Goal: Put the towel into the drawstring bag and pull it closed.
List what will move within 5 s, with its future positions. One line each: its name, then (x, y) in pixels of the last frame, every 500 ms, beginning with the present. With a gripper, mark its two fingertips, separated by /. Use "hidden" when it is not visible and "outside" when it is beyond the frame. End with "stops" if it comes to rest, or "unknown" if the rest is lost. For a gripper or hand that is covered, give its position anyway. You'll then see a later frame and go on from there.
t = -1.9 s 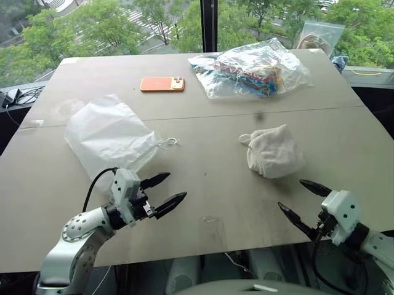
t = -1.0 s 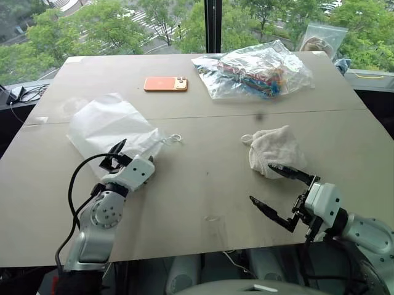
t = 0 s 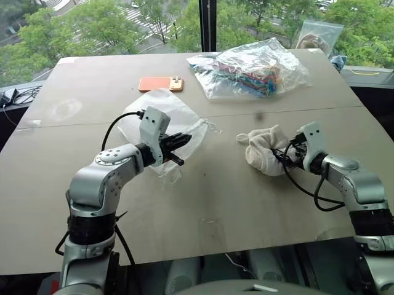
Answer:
white drawstring bag: (163, 130) (175, 128) (191, 123) (191, 97) (181, 92) (181, 121) (182, 122) (184, 123) (196, 121) stops
beige towel: (269, 151) (263, 151) (219, 158) (215, 146) (210, 138) (207, 144) (208, 146) (209, 147) (217, 144) stops
left gripper: (188, 135)/(192, 136) (200, 127)/(203, 128) (207, 124)/(211, 125) (215, 140)/(218, 142) (223, 136)/(225, 138) (214, 146)/(217, 148) (214, 145)/(217, 147) (214, 144)/(216, 146) (196, 129)/(203, 133) (182, 164)/(190, 175) (209, 171)/(220, 183)
right gripper: (270, 149)/(275, 148) (265, 149)/(270, 148) (220, 154)/(223, 153) (219, 140)/(222, 139) (214, 137)/(217, 136) (222, 142)/(233, 135) (225, 135)/(236, 125) (231, 132)/(236, 127) (244, 129)/(247, 127) (244, 127)/(247, 126) (240, 131)/(243, 129)

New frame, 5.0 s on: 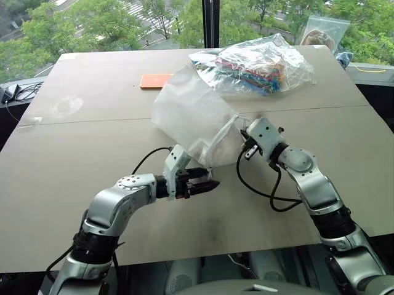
white drawstring bag: (197, 119) (202, 108) (213, 51) (226, 85) (229, 92) (228, 86) (221, 94) (213, 101) (205, 106) (195, 113) (187, 120)
beige towel: (217, 143) (212, 134) (216, 68) (217, 97) (221, 100) (225, 90) (211, 97) (196, 103) (189, 112) (196, 131) (201, 145)
left gripper: (209, 171)/(220, 183) (197, 156)/(202, 158) (143, 71)/(147, 73) (163, 70)/(167, 72) (167, 57)/(170, 60) (161, 36)/(165, 39) (168, 40)/(172, 44) (175, 45)/(178, 48) (177, 65)/(180, 68) (199, 98)/(201, 101) (199, 120)/(202, 122)
right gripper: (240, 131)/(243, 129) (244, 126)/(247, 124) (259, 72)/(263, 67) (255, 102)/(259, 97) (259, 109)/(263, 104) (263, 107)/(270, 101) (243, 128)/(251, 119) (223, 149)/(232, 138) (226, 144)/(237, 134) (251, 136)/(263, 127) (270, 136)/(283, 127)

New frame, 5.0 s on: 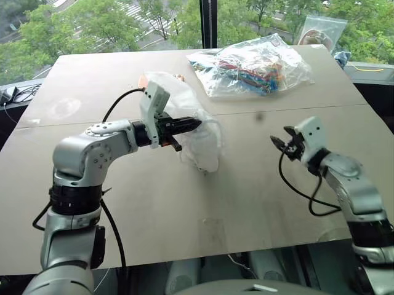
white drawstring bag: (187, 120) (187, 122) (188, 125) (193, 121) (196, 119) (197, 115) (196, 113) (198, 110) (199, 109) (197, 111) (219, 102)
beige towel: (201, 145) (198, 146) (197, 145) (201, 138) (203, 134) (204, 127) (203, 124) (203, 121) (204, 120) (201, 125) (217, 108)
left gripper: (199, 120)/(202, 122) (196, 122)/(199, 124) (203, 111)/(205, 113) (200, 85)/(202, 87) (200, 73)/(202, 75) (200, 67)/(202, 69) (197, 60)/(199, 62) (196, 52)/(198, 55) (195, 49)/(197, 52) (190, 55)/(192, 58) (187, 88)/(188, 91)
right gripper: (270, 136)/(283, 127) (240, 157)/(260, 141) (230, 171)/(246, 153) (221, 169)/(236, 150) (207, 166)/(223, 150) (203, 153)/(210, 149) (202, 152)/(209, 149) (199, 154)/(210, 148) (200, 153)/(213, 146) (216, 152)/(220, 146) (251, 96)/(255, 92)

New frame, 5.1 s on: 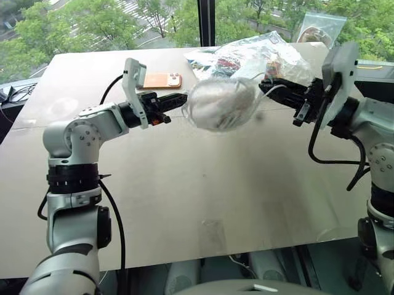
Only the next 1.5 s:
white drawstring bag: (223, 100) (229, 76) (225, 81) (302, 81)
beige towel: (220, 105) (225, 76) (225, 104) (292, 82)
left gripper: (186, 94)/(188, 97) (157, 40)/(159, 42) (150, 45)/(153, 48) (84, 84)/(88, 85)
right gripper: (259, 85)/(262, 81) (295, 74)/(298, 69) (305, 36)/(308, 32) outside

